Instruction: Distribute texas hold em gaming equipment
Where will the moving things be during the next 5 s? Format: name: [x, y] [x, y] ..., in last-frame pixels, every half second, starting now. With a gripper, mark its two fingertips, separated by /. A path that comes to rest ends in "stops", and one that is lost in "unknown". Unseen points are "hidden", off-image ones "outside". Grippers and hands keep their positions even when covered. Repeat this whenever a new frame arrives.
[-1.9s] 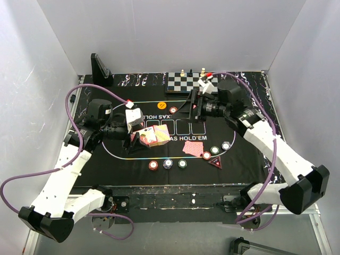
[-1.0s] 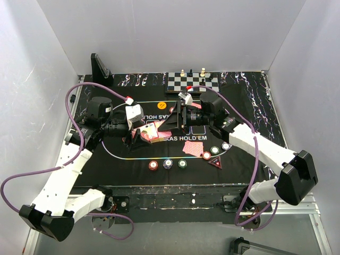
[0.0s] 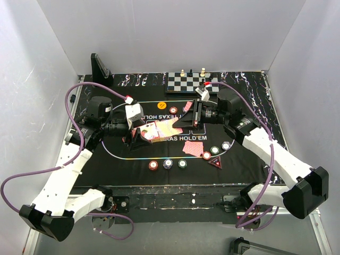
playing card box: [149, 133] [149, 134] [149, 135] [147, 138] stops
red-backed playing card: [171, 127] [179, 120] [184, 110] [180, 106] hidden hidden hidden [164, 126] [164, 127] [162, 127] [159, 125]
red-backed playing card: [160, 130] [160, 131] [160, 133] [158, 136] [157, 137] [156, 137] [156, 137] stops
robot's left gripper: [150, 130]/[153, 143] [150, 131]/[153, 143] [149, 132]/[152, 145] [146, 136]/[149, 149] [145, 137]/[147, 151] [144, 138]/[147, 151] [144, 138]/[146, 151] stops
robot's right gripper: [173, 125]/[173, 125] [184, 119]/[184, 119] [188, 108]/[188, 108] [179, 101]/[179, 101] [174, 113]/[174, 113] [163, 122]/[163, 122] [157, 135]/[163, 128] [170, 129]/[177, 126] [173, 128]/[178, 128] [169, 128]/[173, 128] [162, 127]/[165, 128]

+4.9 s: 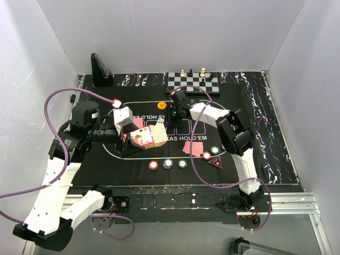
red-backed playing card: [156, 134] [156, 134] [156, 133] [158, 131] [159, 128] [163, 126] [168, 125] [176, 120] [181, 110] [181, 105] [179, 106]
robot's left gripper: [144, 135]/[147, 148] [144, 135]/[147, 148] [145, 135]/[148, 148] [146, 132]/[149, 145] [148, 130]/[151, 142] [148, 129]/[151, 142] [148, 129]/[151, 141] [148, 130]/[151, 142] [147, 132]/[150, 144] [146, 134]/[149, 147] [143, 134]/[147, 146]
robot's right gripper: [163, 127]/[167, 128] [158, 128]/[161, 128] [169, 102]/[180, 103] [164, 118]/[172, 119] [158, 128]/[165, 131] [163, 123]/[166, 125] [171, 123]/[171, 123] [181, 119]/[181, 119] [189, 104]/[189, 104] [182, 102]/[182, 102] [179, 105]/[179, 105]

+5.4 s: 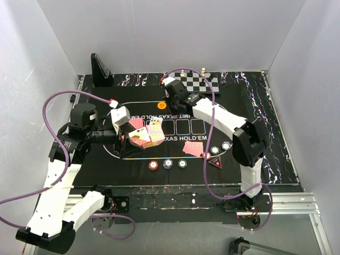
playing card box: [142, 137] [141, 139] [141, 140] [141, 140] [141, 139] [141, 138] [143, 136] [145, 134] [146, 131] stops
red-backed playing card: [173, 111] hidden hidden [164, 124] [164, 125] [164, 126] [165, 126] hidden hidden hidden hidden
red-backed playing card: [154, 134] [152, 135] [152, 137] [152, 137] [152, 136] [152, 135] [154, 132] [156, 130] [157, 128] [158, 126] [161, 126]
robot's left gripper: [142, 136]/[145, 148] [141, 137]/[144, 150] [141, 138]/[144, 151] [141, 138]/[144, 151] [141, 138]/[144, 151] [141, 136]/[144, 150] [142, 134]/[145, 147] [145, 132]/[148, 144] [146, 129]/[150, 141] stops
robot's right gripper: [173, 110]/[173, 110] [166, 114]/[166, 114] [161, 119]/[161, 119] [161, 129]/[161, 129] [159, 134]/[163, 128] [162, 140]/[169, 134] [170, 125]/[182, 122] [173, 114]/[182, 115] [160, 122]/[168, 125] [153, 124]/[159, 129] [155, 127]/[159, 130]

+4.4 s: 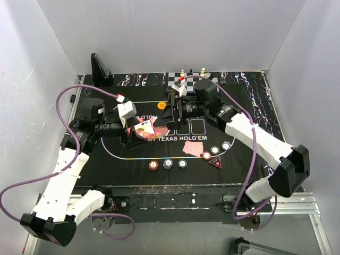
red-backed playing card: [157, 126] [160, 126] [163, 125] [168, 124] [175, 118] [182, 112] [187, 109] hidden hidden hidden hidden
robot's right gripper: [153, 124]/[160, 128] [154, 127]/[158, 131] [161, 124]/[164, 127] [168, 123]/[170, 124] [174, 121]/[174, 121] [186, 108]/[186, 108] [190, 107]/[190, 107] [185, 112]/[185, 112] [177, 118]/[177, 118] [173, 125]/[173, 125] [167, 131]/[172, 126]

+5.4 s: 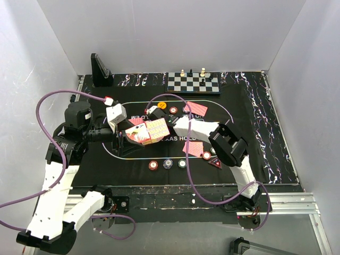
red-backed playing card: [157, 129] [158, 129] [159, 128] [159, 126] [160, 124] [160, 121] [163, 120] [167, 117] [173, 108] [183, 103] [184, 117]
robot's right gripper: [165, 135]/[171, 130] [170, 129]/[181, 125] [174, 114]/[184, 115] [160, 121]/[167, 123] [152, 127]/[159, 131] [160, 122]/[165, 126] [166, 119]/[168, 121] [171, 116]/[172, 117] [178, 108]/[178, 108] [195, 94]/[195, 94] [188, 117]/[188, 117]

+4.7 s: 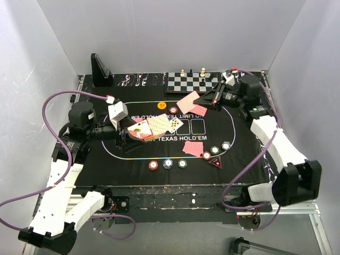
red-backed playing card: [189, 103] [180, 125] [174, 129] stops
red-backed playing card: [159, 124] [159, 124] [159, 124] [158, 125] [158, 125] [158, 125] [159, 126] [160, 125] [160, 124] [160, 121] [166, 116]
robot's right gripper: [194, 101]/[194, 101] [183, 123]/[183, 123] [178, 127]/[178, 127] [180, 130]/[180, 130] [179, 128]/[184, 131] [183, 122]/[193, 127] [175, 104]/[183, 109] [158, 119]/[165, 123] [154, 125]/[158, 128] [158, 122]/[161, 125] [168, 119]/[168, 119]

